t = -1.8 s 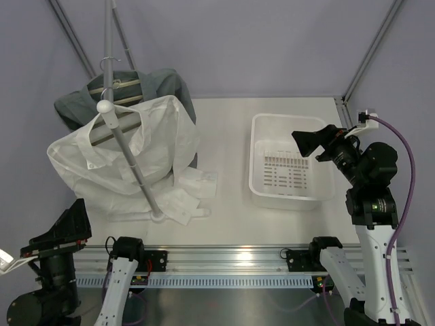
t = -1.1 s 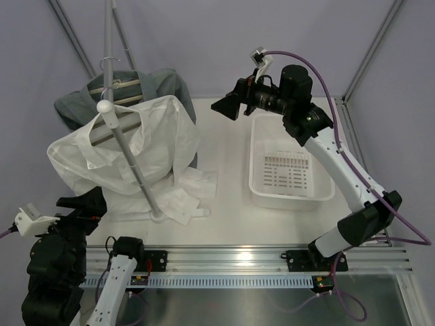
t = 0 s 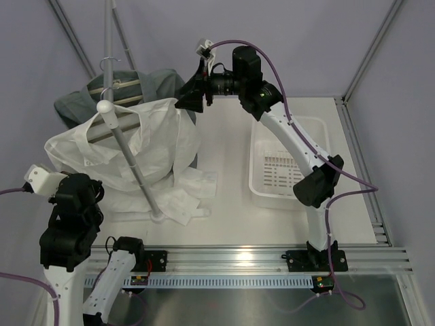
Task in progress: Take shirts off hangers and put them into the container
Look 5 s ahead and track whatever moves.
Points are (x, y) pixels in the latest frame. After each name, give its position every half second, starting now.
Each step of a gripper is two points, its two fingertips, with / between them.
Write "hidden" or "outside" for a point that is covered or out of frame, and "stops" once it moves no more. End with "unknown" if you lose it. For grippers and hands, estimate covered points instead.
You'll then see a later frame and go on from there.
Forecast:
white shirt: (136, 158) (135, 158) (128, 155) (123, 157) (118, 160) (126, 164) (157, 160) (180, 160) (186, 161) (193, 164) (210, 169)
grey-brown hanger: (112, 126) (110, 124) (101, 118) (93, 122) (86, 129) (103, 136) (147, 130) (178, 131) (187, 132) (198, 131) (224, 137)
grey shirt: (129, 107) (129, 107) (127, 108) (130, 108) (130, 107) (130, 107) (133, 108) (142, 109) stops
robot's left gripper: (83, 176)/(83, 176) (86, 167)/(86, 167) (74, 183)/(88, 162) (83, 188)/(100, 167) (103, 178)/(122, 163) (109, 176)/(129, 168) (141, 167)/(156, 171) (156, 149)/(168, 154) (144, 132)/(151, 157) (184, 60)/(185, 83) (229, 93)/(244, 104)
robot's right gripper: (175, 106)/(179, 93) (169, 111)/(170, 98) (159, 117)/(159, 117) (160, 115)/(160, 115) (149, 119)/(148, 119) (157, 134)/(157, 134) (197, 137)/(197, 137) (231, 148)/(231, 148) (233, 149)/(233, 148) (244, 150)/(244, 150) (266, 156)/(266, 156)

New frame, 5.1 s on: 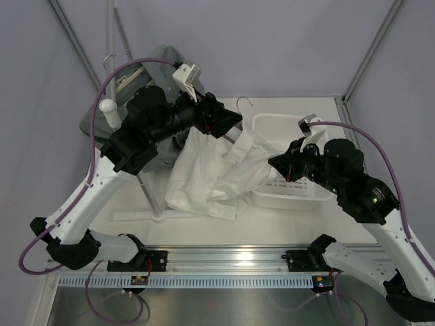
white shirt: (215, 171) (217, 173) (214, 175) (214, 176) (213, 176) (213, 177) (213, 179) (210, 183) stops
grey-brown hanger: (232, 139) (231, 141) (223, 144) (222, 144) (222, 145) (220, 149) (217, 154) (209, 157) (205, 156) stops
robot's left gripper: (224, 105)/(241, 115) (217, 116)/(223, 117) (217, 125)/(224, 126) (219, 126)/(226, 128) (221, 131)/(228, 132) (229, 133)/(233, 135) (231, 135)/(232, 135) (222, 137)/(222, 137) (216, 136)/(217, 136) (214, 135)/(214, 135) (211, 134)/(212, 134)
robot's right gripper: (272, 160)/(272, 159) (273, 168)/(273, 168) (266, 169)/(267, 169) (265, 170)/(265, 170) (264, 171)/(265, 171) (265, 173)/(265, 173) (266, 176)/(266, 176) (261, 183)/(272, 171) (264, 184)/(265, 183) (263, 185)/(266, 181) (266, 182)/(266, 182)

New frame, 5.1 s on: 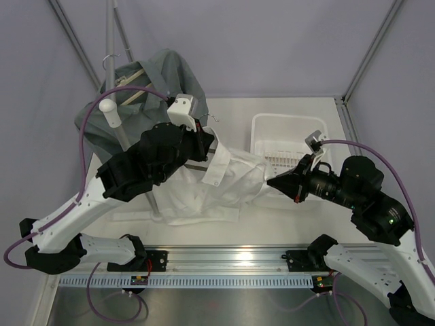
white shirt: (208, 183) (221, 179) (234, 180) (232, 185) (224, 185) (214, 184) (213, 184) (215, 187) (219, 190) (227, 193) (236, 195)
grey-brown hanger: (202, 158) (200, 159) (202, 155) (203, 145) (202, 142) (201, 141) (202, 142) (204, 144) (210, 149) (232, 160) (254, 172)
robot's left gripper: (211, 136)/(211, 136) (208, 137)/(208, 137) (209, 130)/(209, 131) (208, 118)/(208, 118) (190, 114)/(190, 114) (197, 117)/(197, 117) (199, 119)/(200, 119) (201, 121)/(201, 121) (176, 131)/(195, 135) (177, 152)/(196, 157) (187, 154)/(187, 154)
robot's right gripper: (269, 179)/(269, 179) (299, 162)/(299, 162) (337, 170)/(337, 170) (331, 186)/(331, 186) (275, 184)/(282, 182) (269, 130)/(273, 127) (242, 150)/(247, 144) (242, 154)/(242, 154) (251, 161)/(251, 161) (289, 181)/(289, 181) (307, 206)/(307, 206)

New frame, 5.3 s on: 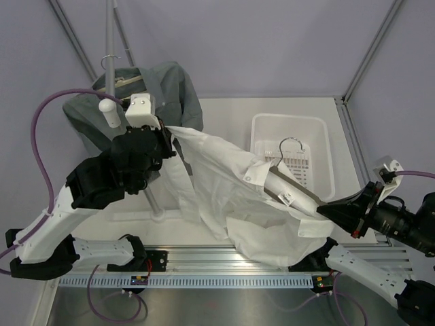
white shirt: (241, 197) (262, 199) (275, 203) (259, 216) (252, 223) (246, 223) (245, 219) (240, 215) (235, 212) (235, 212) (232, 209)
grey-brown hanger: (269, 179) (294, 179) (305, 181) (262, 188) (236, 191) (226, 194) (226, 185) (219, 179) (212, 177) (210, 177) (207, 171)
robot's left gripper: (169, 128)/(169, 128) (187, 121)/(187, 121) (197, 127)/(197, 127) (176, 130)/(194, 141) (207, 141)/(219, 161) (221, 154)/(231, 173) (188, 136)/(204, 145) (197, 137)/(210, 144) (200, 138)/(211, 144) (209, 139)/(209, 139) (202, 137)/(202, 137)
robot's right gripper: (319, 205)/(319, 205) (369, 196)/(369, 196) (374, 213)/(374, 213) (314, 203)/(314, 203) (291, 193)/(291, 193) (284, 194)/(284, 194) (284, 187)/(284, 187) (274, 181)/(274, 181) (264, 177)/(264, 177) (263, 177)/(263, 177) (266, 194)/(279, 174)

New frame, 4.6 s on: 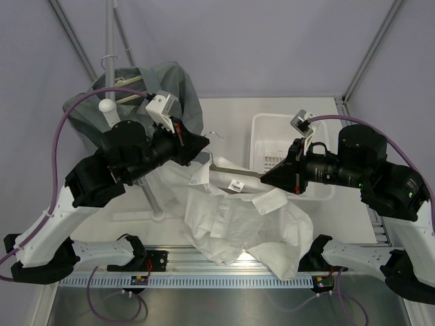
white shirt: (235, 212) (231, 208) (229, 206) (228, 204) (229, 204) (228, 206) (227, 209) (232, 219) (237, 214) (245, 203) (247, 202)
grey-brown hanger: (210, 177) (205, 169) (207, 164) (211, 156) (213, 150) (213, 154) (215, 165) (221, 189) (240, 180) (265, 164) (265, 162)
robot's left gripper: (208, 139)/(208, 139) (200, 136)/(200, 136) (201, 133)/(201, 133) (208, 115)/(208, 115) (212, 115)/(212, 115) (212, 116)/(212, 116) (212, 129)/(212, 129) (204, 156)/(208, 164) (175, 141)/(193, 157) (187, 174)/(203, 188) (205, 183)/(219, 199)
robot's right gripper: (262, 178)/(263, 176) (272, 197)/(286, 176) (269, 201)/(277, 191) (271, 200)/(271, 200) (271, 194)/(283, 185) (262, 179)/(270, 171) (269, 183)/(269, 183) (279, 205)/(279, 205) (295, 200)/(295, 200) (323, 193)/(323, 193) (319, 188)/(319, 188)

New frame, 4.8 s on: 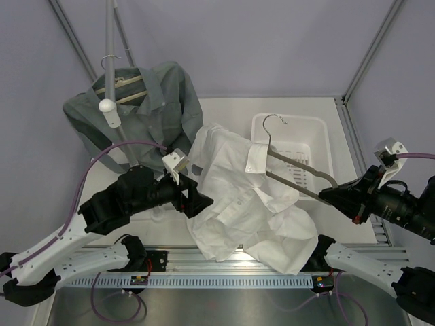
white shirt: (246, 202) (248, 201) (246, 201) (233, 199) (215, 191) (206, 176) (205, 175) (210, 192) (213, 198) stops
grey-brown hanger: (266, 162) (264, 161) (262, 168) (270, 182) (288, 194) (308, 192) (316, 180) (260, 150) (199, 136) (145, 144) (107, 148)
grey shirt: (137, 117) (137, 117) (135, 116) (132, 116) (130, 117) (129, 117) stops
grey and white clothes rack: (124, 128) (124, 128) (121, 129) (116, 129) (114, 130) stops
robot's left gripper: (198, 184)/(213, 200) (215, 186)/(231, 197) (223, 184)/(223, 184) (177, 147)/(177, 147) (175, 141)/(175, 141) (163, 106)/(163, 106) (169, 112)/(169, 112) (205, 177)/(205, 177) (200, 199)/(200, 199) (203, 210)/(203, 210) (204, 213)/(204, 213)
robot's right gripper: (321, 190)/(321, 190) (323, 189)/(323, 189) (320, 192)/(320, 192) (342, 199)/(342, 199) (357, 222)/(357, 222) (365, 232)/(365, 232) (382, 237)/(382, 237) (303, 178)/(303, 178) (251, 152)/(251, 152) (195, 151)/(195, 151) (156, 141)/(156, 141)

